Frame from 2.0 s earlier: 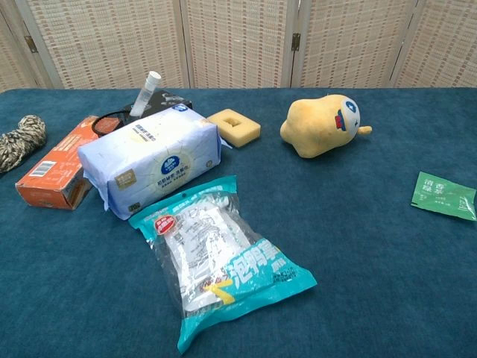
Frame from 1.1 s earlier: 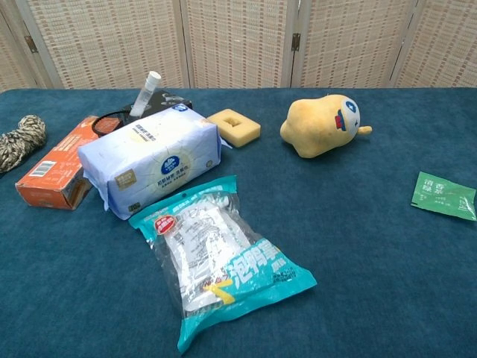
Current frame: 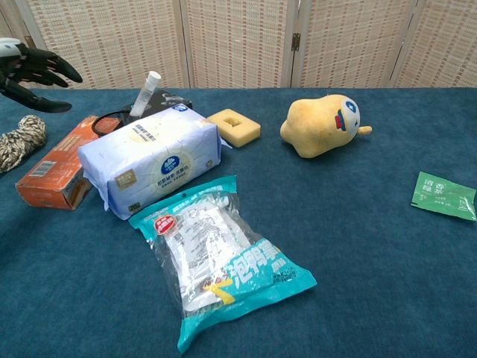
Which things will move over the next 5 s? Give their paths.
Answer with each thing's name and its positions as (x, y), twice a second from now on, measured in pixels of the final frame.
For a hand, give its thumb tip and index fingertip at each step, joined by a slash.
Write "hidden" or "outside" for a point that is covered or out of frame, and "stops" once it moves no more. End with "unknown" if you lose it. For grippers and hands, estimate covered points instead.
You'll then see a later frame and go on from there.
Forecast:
clear test tube with white cap: (134, 116) (134, 116) (134, 116) (134, 116) (134, 116) (134, 116) (133, 114) (118, 76) (86, 39) (50, 54) (61, 48)
black five-fingered robot hand: (69, 107)/(81, 80) (116, 113)/(120, 93) (139, 116)/(139, 100) (143, 112)/(142, 97) (143, 109)/(142, 96) (142, 110)/(141, 96) (139, 107)/(140, 94) (118, 66)/(126, 65) (69, 23)/(79, 12) (44, 42)/(67, 40) (45, 22)/(69, 25)

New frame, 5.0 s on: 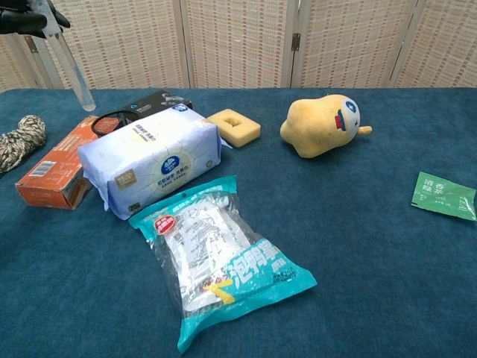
clear test tube with white cap: (61, 48) (67, 36) (58, 49) (71, 36) (68, 37) (58, 55) (70, 49) (90, 46) (103, 73) (112, 103) (123, 121)
black five-fingered robot hand: (45, 22)/(69, 25) (44, 15)/(65, 15) (48, 38)/(67, 34) (52, 20)/(67, 16) (52, 22)/(68, 16) (53, 50)/(70, 42) (59, 38)/(74, 29) (76, 30)/(91, 24) (98, 58)/(112, 58) (109, 90)/(119, 83) (78, 86)/(82, 47)

